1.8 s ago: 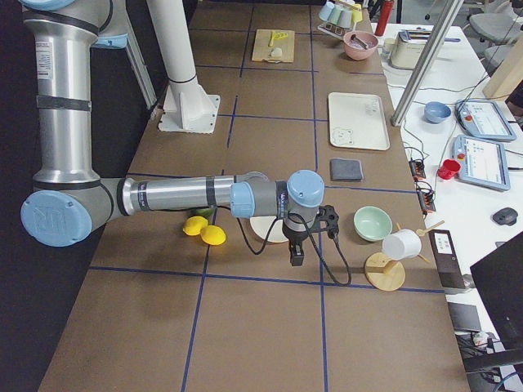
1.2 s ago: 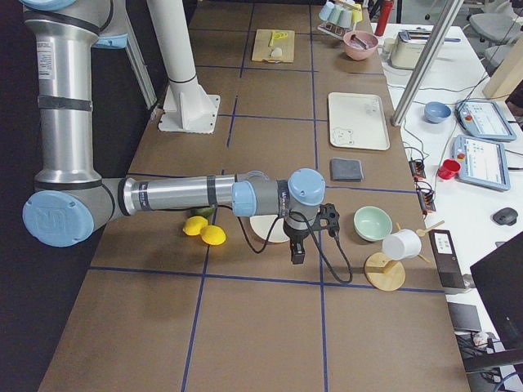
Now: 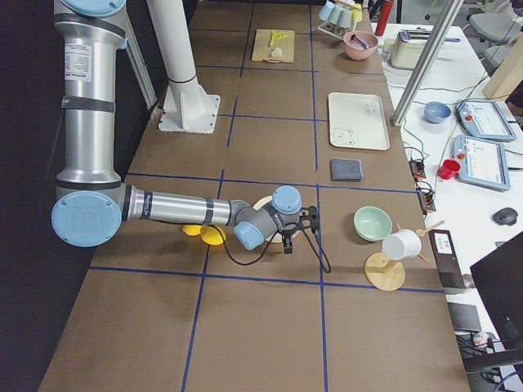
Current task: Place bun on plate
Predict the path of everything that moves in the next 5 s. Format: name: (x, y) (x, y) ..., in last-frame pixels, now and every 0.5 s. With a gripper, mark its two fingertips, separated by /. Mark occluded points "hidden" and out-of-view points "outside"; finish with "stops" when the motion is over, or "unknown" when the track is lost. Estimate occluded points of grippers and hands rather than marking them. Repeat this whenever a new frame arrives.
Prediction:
round cream plate: (274, 220) (276, 216) (279, 210) (288, 168) (298, 126) (291, 116) (286, 113) stops
right gripper: (288, 253)/(288, 247) (286, 249)/(286, 244) (285, 242)/(285, 237) (297, 194)/(297, 190) (308, 146)/(308, 143) (295, 134)/(295, 131) (292, 134)/(292, 130) (301, 140)/(302, 136) (310, 146)/(311, 142) (327, 169)/(328, 164) (335, 210)/(337, 204)

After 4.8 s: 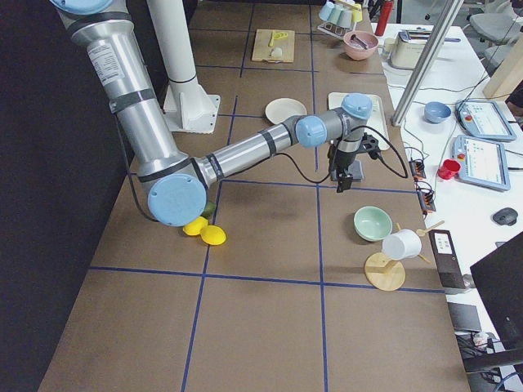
small white bun: (276, 53) (276, 53) (276, 53) (276, 53) (276, 53) (276, 53) (276, 53) (276, 53) (278, 57) (284, 68) (289, 78)
left gripper: outside outside outside outside (298, 20)/(298, 17) (286, 40)/(286, 36) (277, 55)/(277, 51) (275, 55)/(275, 51) (277, 59)/(277, 55) (282, 70)/(282, 65) (288, 80)/(288, 76)
right gripper: (341, 192)/(343, 187) (327, 236)/(328, 230) (315, 276)/(314, 269) stops

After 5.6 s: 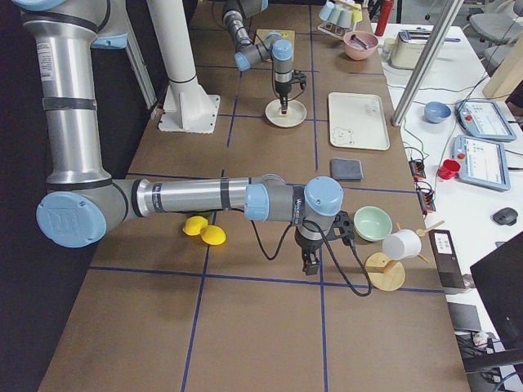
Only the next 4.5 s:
left gripper: (284, 114)/(284, 110) (287, 105)/(287, 100) (290, 95)/(290, 91) (292, 87)/(292, 83) outside outside outside outside outside outside
right gripper: (311, 275)/(311, 269) (311, 275)/(311, 268) (311, 274)/(311, 268) (310, 275)/(310, 268) (307, 279)/(306, 272) (303, 283)/(302, 275) (300, 283)/(300, 276) (298, 283)/(297, 275) stops

